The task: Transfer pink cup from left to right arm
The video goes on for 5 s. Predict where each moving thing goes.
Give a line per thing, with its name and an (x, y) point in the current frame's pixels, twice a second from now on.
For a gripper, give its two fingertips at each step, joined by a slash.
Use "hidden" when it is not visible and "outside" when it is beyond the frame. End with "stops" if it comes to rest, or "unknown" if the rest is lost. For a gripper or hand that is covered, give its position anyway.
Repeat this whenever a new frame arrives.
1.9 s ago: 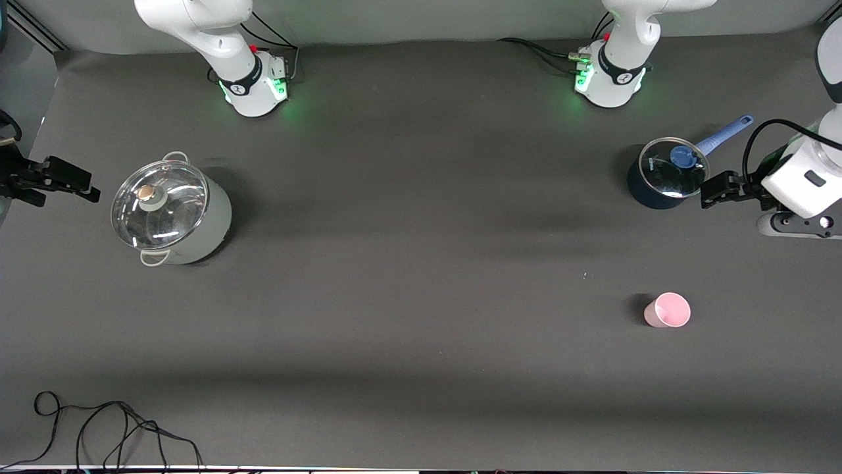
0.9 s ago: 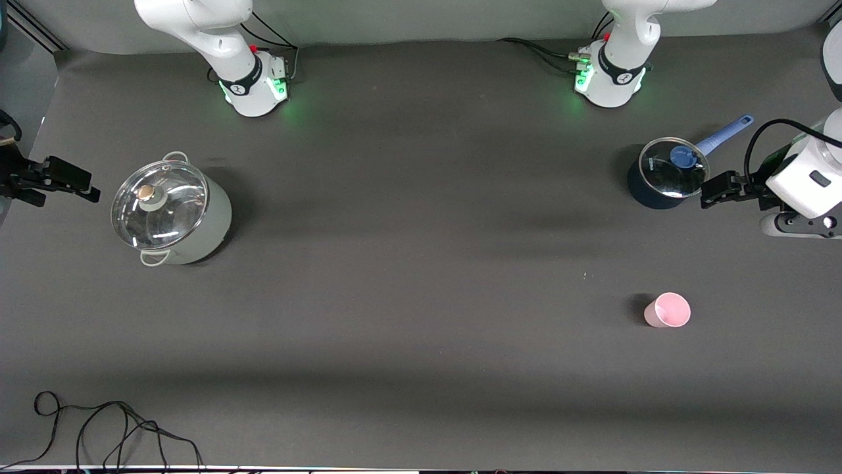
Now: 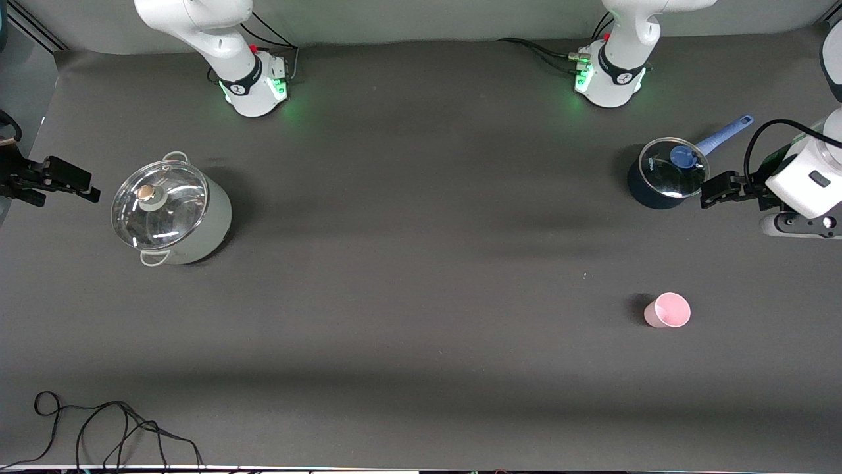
robot's left gripper: (705, 204)/(759, 206) (704, 201)/(758, 206) (730, 193)/(783, 211) (779, 193)/(829, 228) (809, 209)/outside (800, 243)/(824, 286) (736, 272)/(753, 310) (695, 281)/(712, 316) (674, 288)/(689, 323) (656, 292)/(671, 327) (640, 300)/(654, 334)
robot's right gripper: (45, 201)/(96, 198) (45, 201)/(96, 198) (45, 201)/(96, 198) (45, 201)/(95, 198) (45, 201)/(95, 198) (44, 201)/(95, 198) (43, 201)/(94, 198) (25, 200)/(77, 197) (30, 201)/(82, 198) (46, 204)/(97, 200) (45, 204)/(96, 200)

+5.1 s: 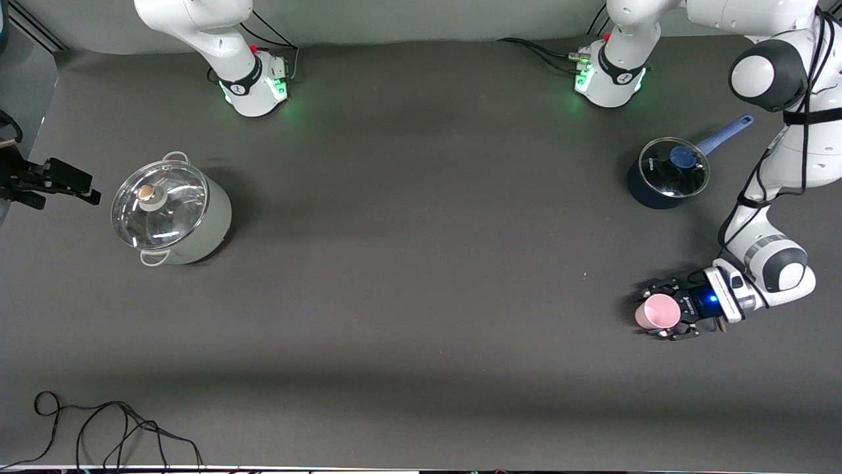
pink cup: (658, 312) (634, 323) (547, 348) (474, 358) (397, 336) (345, 300) (323, 274) (313, 261) stops
robot's left gripper: (636, 303)/(648, 333) (612, 317)/(621, 343) (528, 342)/(538, 370) (456, 355)/(468, 383) (374, 335)/(390, 364) (320, 296)/(339, 324) (300, 269)/(318, 295) stops
robot's right gripper: (45, 204)/(96, 200) (46, 198)/(94, 203) (58, 182)/(92, 206) (63, 173)/(89, 204) (65, 173)/(91, 204) (70, 173)/(96, 204) (88, 186)/(115, 219) (156, 206)/(187, 238) (224, 201)/(257, 232) (264, 231)/(295, 262) (280, 233)/(310, 264)

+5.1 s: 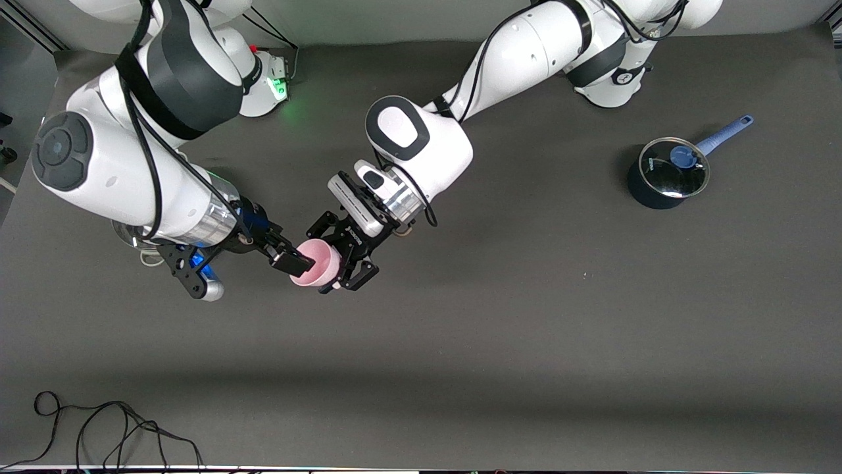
pink cup: (314, 263) (314, 263) (314, 263) (314, 263) (293, 273) (255, 290) (217, 307) (112, 304) (60, 300) (100, 306) (151, 324)
robot's left gripper: (300, 268)/(318, 294) (300, 268)/(318, 294) (300, 268)/(318, 294) (300, 268)/(318, 294) (301, 271)/(320, 297) (300, 267)/(330, 305) (344, 310)/(373, 351) (419, 306)/(440, 353) (500, 277)/(512, 325) (637, 247)/(641, 296) (731, 229)/(752, 275)
robot's right gripper: (280, 234)/(309, 265) (282, 236)/(311, 267) (296, 246)/(310, 261) (303, 253)/(304, 254) (304, 255)/(305, 256) (294, 262)/(295, 263) (204, 293)/(205, 294) (88, 307)/(89, 307) (20, 293)/(21, 293) (77, 308)/(79, 308) (138, 328)/(139, 328)

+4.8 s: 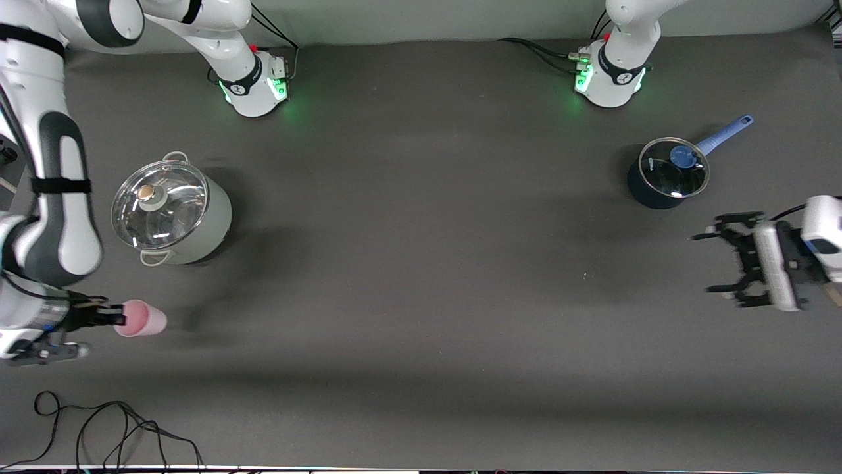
pink cup: (139, 319) (166, 330) stops
robot's left gripper: (695, 239)/(707, 287) (761, 218)/(798, 253) (731, 217)/(784, 227) (699, 209)/(755, 210) (701, 207)/(757, 207) (693, 212)/(749, 214) (694, 210)/(751, 210) (699, 215)/(756, 220) (695, 218)/(751, 224) (694, 221)/(748, 228) (692, 215)/(746, 221)
robot's right gripper: (119, 320)/(120, 320) (148, 334)/(149, 333) (145, 335)/(149, 335) (126, 338)/(156, 333) (94, 329)/(135, 321) (29, 270)/(78, 261) (40, 222)/(92, 219) (49, 217)/(99, 215) (47, 216)/(97, 214) (55, 215)/(104, 215) (54, 215)/(104, 215)

